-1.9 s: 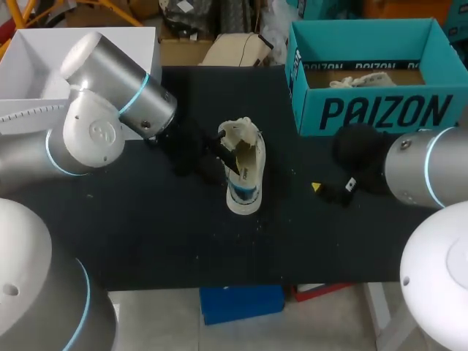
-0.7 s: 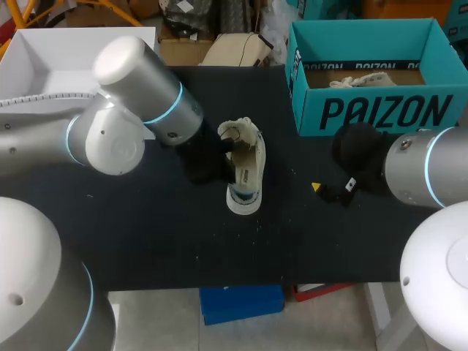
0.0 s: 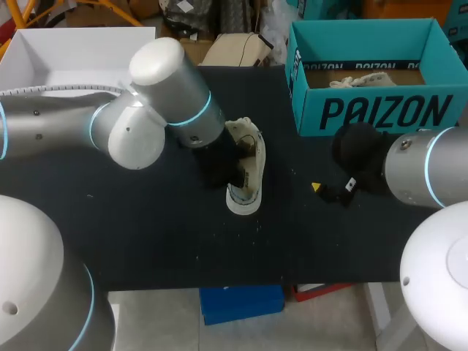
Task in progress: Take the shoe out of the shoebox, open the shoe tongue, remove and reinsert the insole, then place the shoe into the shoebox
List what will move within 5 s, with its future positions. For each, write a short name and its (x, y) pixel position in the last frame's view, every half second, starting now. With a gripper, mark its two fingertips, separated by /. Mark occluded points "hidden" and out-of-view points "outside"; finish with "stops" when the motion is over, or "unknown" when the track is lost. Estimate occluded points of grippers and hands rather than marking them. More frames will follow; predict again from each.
robot's left gripper: (242, 186)/(242, 186) (236, 179)/(236, 179) (236, 185)/(236, 185) (240, 192)/(240, 192) (242, 176)/(242, 176) (212, 127)/(212, 127) (199, 110)/(199, 110) (220, 119)/(220, 119) (233, 146)/(233, 146) (223, 125)/(223, 125) (236, 128)/(236, 128)

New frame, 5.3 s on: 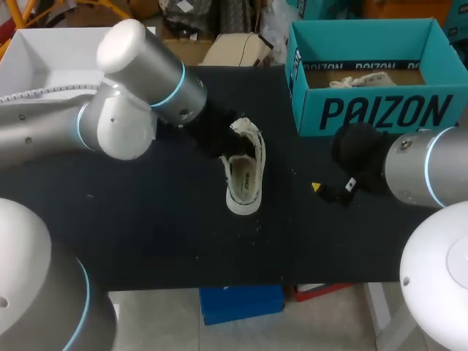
robot's left gripper: (244, 152)/(244, 152) (224, 143)/(224, 143) (217, 139)/(198, 151) (220, 142)/(199, 151) (229, 138)/(197, 154) (228, 138)/(197, 154) (228, 138)/(197, 154) (229, 138)/(198, 156) (206, 128)/(181, 158) (150, 132)/(138, 169) (140, 138)/(134, 176)
robot's right gripper: (316, 185)/(341, 150) (316, 185)/(341, 150) (316, 185)/(341, 150) (316, 185)/(341, 150) (316, 185)/(341, 150) (316, 185)/(341, 150) (316, 185)/(341, 150) (316, 185)/(341, 150) (316, 185)/(341, 150) (316, 185)/(341, 150) (298, 171)/(316, 130)

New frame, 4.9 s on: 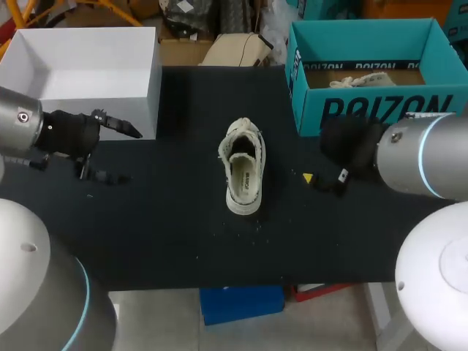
robot's right gripper: (309, 176)/(330, 137) (269, 164)/(276, 121) (257, 140)/(277, 110) (227, 138)/(260, 121) (229, 139)/(267, 134) (239, 136)/(276, 133) (249, 145)/(281, 143) (252, 150)/(275, 148) (258, 159)/(278, 155) (256, 167)/(272, 165) (255, 165)/(269, 163)

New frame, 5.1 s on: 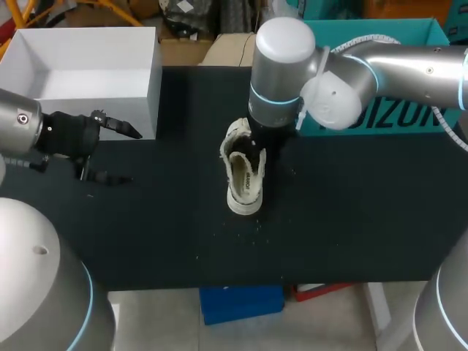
canvas sneaker: (244, 166) (254, 150) (282, 121) (302, 105) (323, 80) (346, 51) (357, 42) (361, 46) (364, 50) (362, 58) (357, 69)
insole with blue edge: (244, 171) (255, 155) hidden hidden hidden hidden hidden hidden hidden hidden hidden
robot's right gripper: (257, 165)/(267, 163) (266, 150)/(266, 150) (291, 112)/(292, 111) (308, 91)/(308, 90) (318, 71)/(318, 70) (343, 36)/(342, 36) (359, 22)/(359, 22) (368, 23)/(368, 22) (363, 34)/(363, 34) (358, 50)/(358, 50) (354, 64)/(354, 63)

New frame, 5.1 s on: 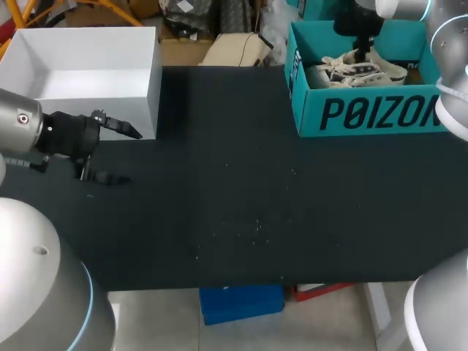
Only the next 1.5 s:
robot's right gripper: (355, 65)/(354, 61) (368, 48)/(367, 40) (380, 31)/(379, 24) (373, 38)/(372, 30)

